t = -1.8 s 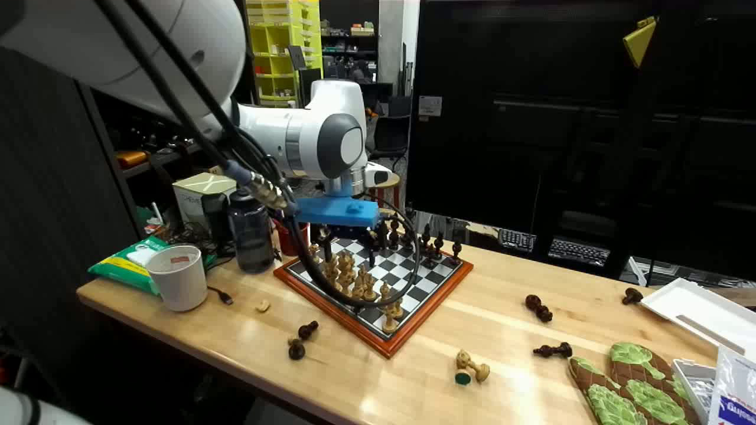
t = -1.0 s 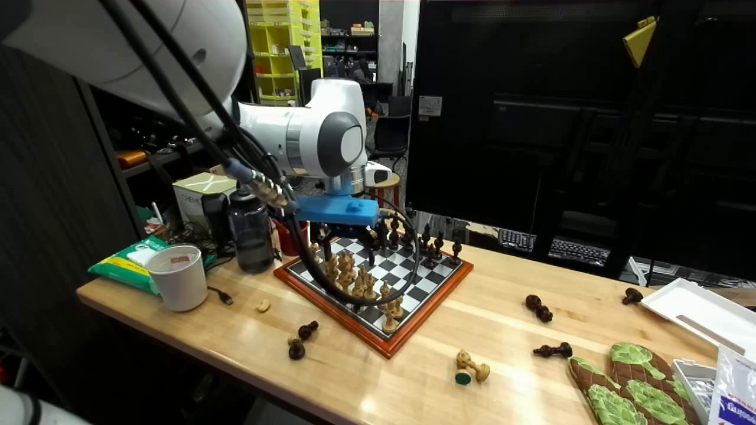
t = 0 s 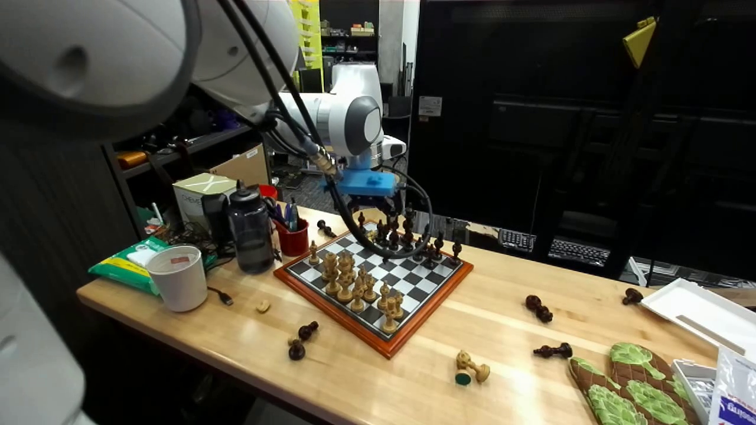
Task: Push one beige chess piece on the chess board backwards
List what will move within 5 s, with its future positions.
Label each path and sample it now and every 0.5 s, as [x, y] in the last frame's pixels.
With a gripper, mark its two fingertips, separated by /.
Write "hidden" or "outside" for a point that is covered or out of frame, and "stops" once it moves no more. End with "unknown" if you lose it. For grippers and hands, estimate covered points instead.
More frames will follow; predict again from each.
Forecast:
gripper: [388, 229]/[352, 226] [395, 231]/[362, 227] [399, 237]/[367, 232] [398, 252]/[367, 245] [395, 263]/[364, 256] [394, 268]/[363, 260] [392, 272]/[361, 263] [390, 276]/[360, 266] [390, 277]/[359, 267] stops

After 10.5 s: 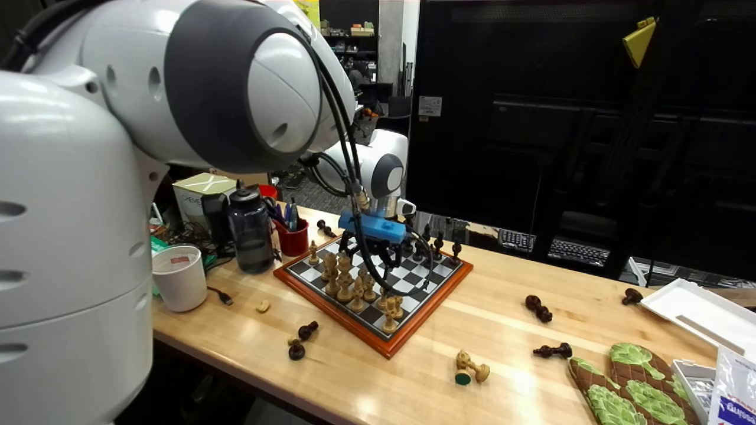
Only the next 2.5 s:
gripper: [383, 280]/[350, 271] [383, 280]/[350, 271] [382, 281]/[349, 272] [383, 278]/[350, 269] [387, 261]/[354, 253] [384, 234]/[349, 229]

